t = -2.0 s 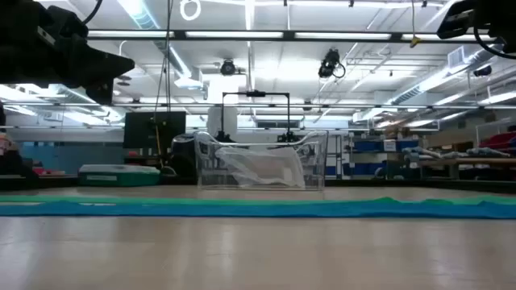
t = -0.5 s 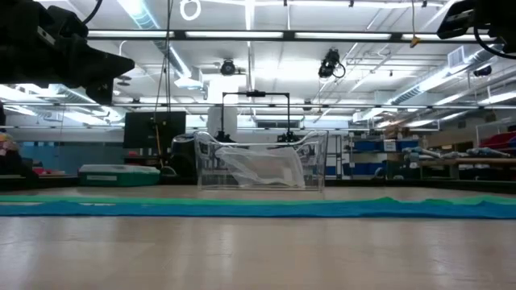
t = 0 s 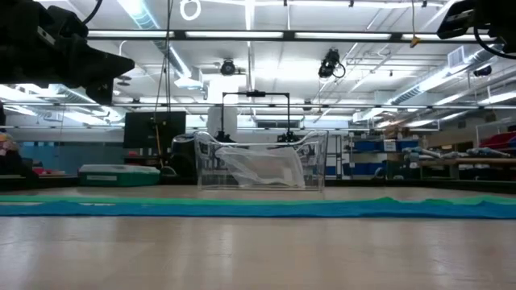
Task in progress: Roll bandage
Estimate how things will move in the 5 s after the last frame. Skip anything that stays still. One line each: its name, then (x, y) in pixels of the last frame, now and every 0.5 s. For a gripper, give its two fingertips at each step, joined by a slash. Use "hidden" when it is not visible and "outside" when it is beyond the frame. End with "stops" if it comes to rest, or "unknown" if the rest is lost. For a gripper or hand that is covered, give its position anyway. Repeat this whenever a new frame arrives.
left gripper: (134, 64)/(109, 105) (134, 64)/(109, 105) (134, 64)/(109, 105) (134, 64)/(109, 105) (135, 60)/(117, 90) (137, 47)/(135, 51) (121, 9)/(119, 14) (115, 4)/(112, 8) (108, 0)/(105, 2) outside outside
right gripper: (439, 35)/(453, 6) (439, 35)/(453, 6) (439, 35)/(453, 6) (439, 35)/(453, 6) (441, 37)/(457, 5) (443, 45)/(462, 4) (439, 56)/(446, 1) (438, 56)/(441, 1) (438, 56)/(437, 0) outside outside

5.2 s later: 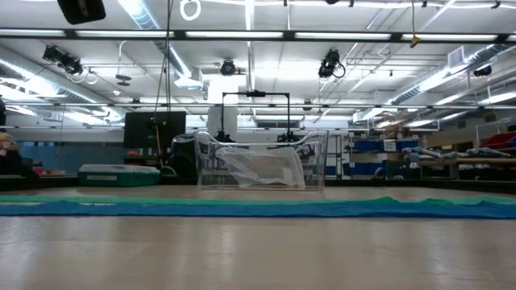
green bandage: (250, 201) (250, 201) (250, 201) (250, 201) (250, 201) (250, 201) (250, 201) (250, 201) (250, 201) (245, 200) (237, 198)
left gripper: outside outside outside outside outside outside outside outside outside (0, 168)/(14, 178) (28, 154)/(44, 161)

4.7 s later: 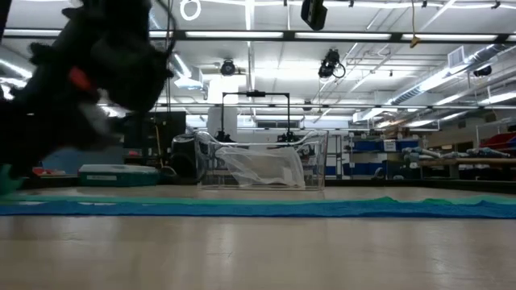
green bandage: (242, 200) (234, 197) (230, 196) (231, 196) (231, 196) (230, 196) (227, 196) (223, 196) (229, 188) (272, 162) (340, 149)
left gripper: (0, 168)/(14, 178) (47, 145)/(64, 150) (77, 134)/(95, 137) (83, 141)/(100, 145) (88, 148)/(104, 152) (89, 155)/(105, 159) (82, 163)/(99, 164) (76, 170)/(93, 169) (102, 145)/(119, 143) (199, 61)/(210, 59) outside

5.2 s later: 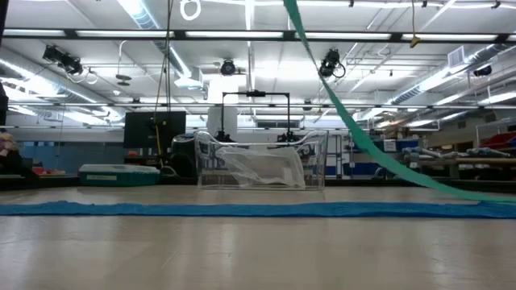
green bandage: (367, 143) (347, 137) (332, 143) (325, 139) (324, 133) (323, 123) (322, 113) (308, 121) (293, 128) (283, 129) (284, 130)

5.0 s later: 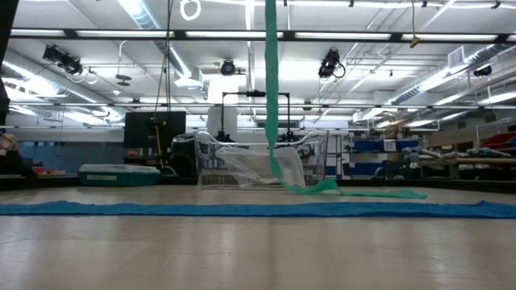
green bandage: (284, 130) (282, 129) (282, 133) (281, 125) (288, 106) (290, 105) (288, 105) (297, 103) (321, 102) (306, 104) (265, 127)

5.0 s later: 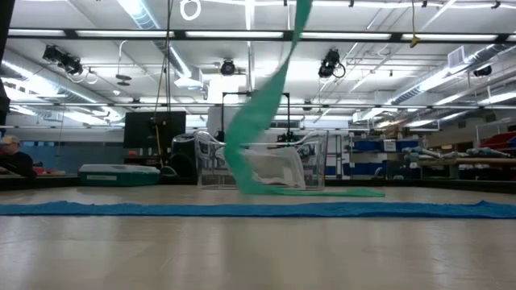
green bandage: (262, 129) (333, 133) (310, 145) (309, 137) (309, 142) (304, 137) (301, 136) (296, 137) (286, 137) (279, 128) (274, 114)

